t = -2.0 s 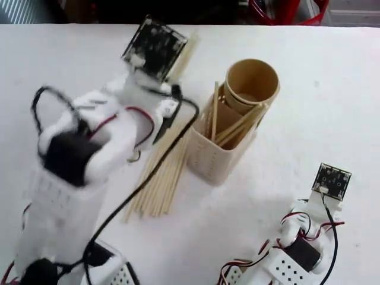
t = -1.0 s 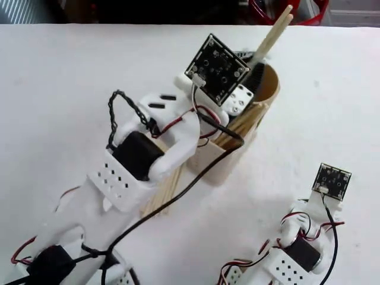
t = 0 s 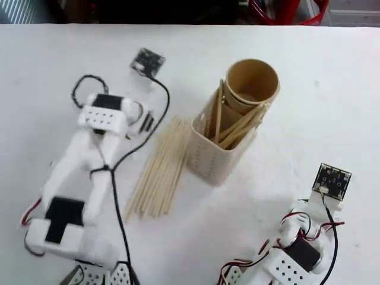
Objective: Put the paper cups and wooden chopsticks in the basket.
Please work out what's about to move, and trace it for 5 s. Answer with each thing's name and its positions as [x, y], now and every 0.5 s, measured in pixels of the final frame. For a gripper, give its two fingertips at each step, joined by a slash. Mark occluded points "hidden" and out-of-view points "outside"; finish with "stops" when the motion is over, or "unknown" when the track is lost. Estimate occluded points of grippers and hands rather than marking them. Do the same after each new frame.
wooden chopstick: [147, 173] [145, 174] [128, 165] [101, 149] [95, 144] [98, 141] [107, 137] [134, 114] [181, 101] [212, 108] [229, 122]
wooden chopstick: [154, 165] [153, 166] [137, 160] [114, 150] [113, 147] [116, 141] [116, 141] [116, 141] hidden hidden [116, 141]
wooden chopstick: [157, 166] [156, 166] [138, 162] [115, 154] [119, 151] [113, 145] [113, 145] [113, 145] hidden hidden [113, 145]
bundle of wooden chopsticks: [160, 167] [159, 168] [144, 161] [125, 152] [126, 152] [137, 164] stops
left gripper: [130, 111]/[148, 119] [152, 146]/[168, 154] [138, 142]/[151, 149] [117, 127]/[129, 133] [119, 135]/[133, 142] [128, 135]/[135, 140] [128, 118]/[134, 122] [151, 86]/[157, 90] [195, 72]/[204, 78] [204, 66]/[216, 73] [164, 60]/[181, 67]

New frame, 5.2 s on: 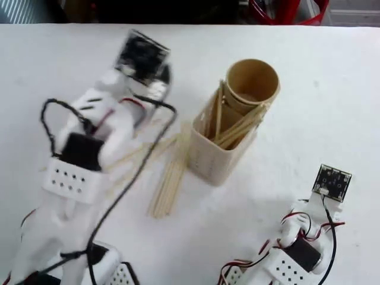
wooden chopstick: [116, 141] [116, 141] [116, 141] [116, 139] [118, 128] [161, 97] [218, 78] [211, 106] [207, 123] stops
wooden chopstick: [113, 145] [113, 145] [113, 145] [113, 145] [113, 142] [113, 142] hidden hidden hidden hidden [115, 138]
left gripper: [148, 58]/[167, 65] [97, 116]/[113, 125] [117, 130]/[133, 139] [121, 134]/[134, 142] [124, 119]/[130, 123] [163, 86]/[170, 92] [205, 59]/[218, 68] [172, 49]/[191, 57] [143, 55]/[166, 62] [123, 85]/[141, 92] [102, 115]/[115, 121]

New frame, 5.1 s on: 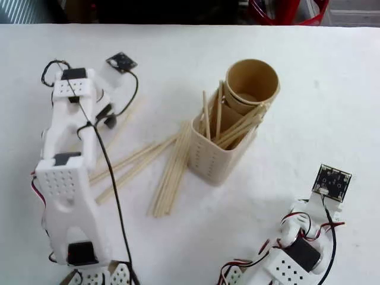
wooden chopstick: [115, 138] [114, 138] [113, 138] [157, 112] [202, 85] [246, 59] [243, 96] [239, 133] stops
bundle of wooden chopsticks: [137, 164] [137, 164] [137, 164] hidden hidden hidden hidden [137, 164] [137, 164] [137, 164] [137, 156]
wooden chopstick: [168, 168] [168, 168] [168, 168] [168, 168] [168, 168] [168, 168] [168, 168] [168, 168] [166, 168] [163, 168] [141, 158]
wooden chopstick: [171, 169] [171, 169] [171, 169] [171, 169] [171, 169] [171, 169] [171, 169] [171, 169] [169, 169] [166, 169] [140, 156]
left gripper: [98, 121]/[110, 127] [96, 105]/[105, 110] [94, 90]/[100, 93] [147, 75]/[154, 79] [200, 59]/[209, 64] [254, 44]/[263, 49] [193, 71]/[208, 78] [133, 98]/[154, 107] [143, 140]/[161, 149] [150, 167]/[166, 177] [130, 149]/[145, 157]

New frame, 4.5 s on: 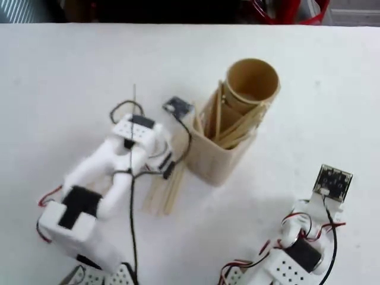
bundle of wooden chopsticks: [137, 164] [137, 156] [138, 147] [140, 150] stops
wooden chopstick: [163, 168] [141, 158] [119, 148] [120, 151] [119, 149] [117, 137] [122, 113] [147, 68] [173, 53] [147, 71] [134, 113]
wooden chopstick: [166, 169] [140, 156] [114, 144] [116, 148] [116, 147] [116, 135] [122, 108] [138, 56] [158, 43] [136, 62] [127, 115]
left gripper: [150, 167]/[166, 177] [130, 149]/[145, 157] [111, 131]/[123, 137] [114, 144]/[128, 152] [118, 142]/[127, 147] [121, 121]/[129, 125] [127, 87]/[135, 90] [144, 39]/[153, 43] [171, 12]/[183, 17] [144, 45]/[153, 49] [140, 104]/[150, 111]

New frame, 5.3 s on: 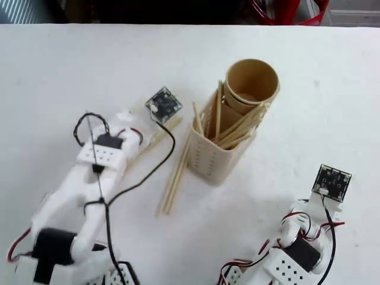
wooden chopstick: [122, 132] [119, 134] [118, 134] [118, 134] [118, 134] [118, 129] [134, 100] [198, 68] [250, 78] [246, 102] [241, 127]
left gripper: [136, 125]/[151, 136] [129, 126]/[147, 138] [128, 118]/[144, 126] [120, 121]/[136, 128] [125, 118]/[136, 123] [126, 103]/[133, 106] [148, 57]/[157, 62] [226, 20]/[237, 28] [259, 37]/[270, 47] [199, 70]/[212, 78] [138, 103]/[153, 110]

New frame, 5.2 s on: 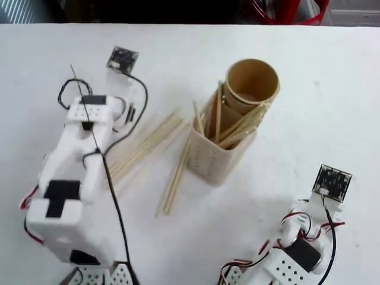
wooden chopstick: [116, 131] [116, 131] [118, 132] [131, 76] [196, 62] [273, 58] [262, 84] [251, 109] [240, 134] stops
left gripper: [113, 116]/[129, 123] [115, 119]/[128, 123] [123, 117]/[129, 119] [133, 58]/[141, 61] [195, 51]/[203, 57] [269, 57]/[277, 65] [218, 83]/[228, 91] [166, 110]/[179, 117] [115, 136]/[129, 143] [118, 138]/[133, 146] [122, 140]/[136, 149]

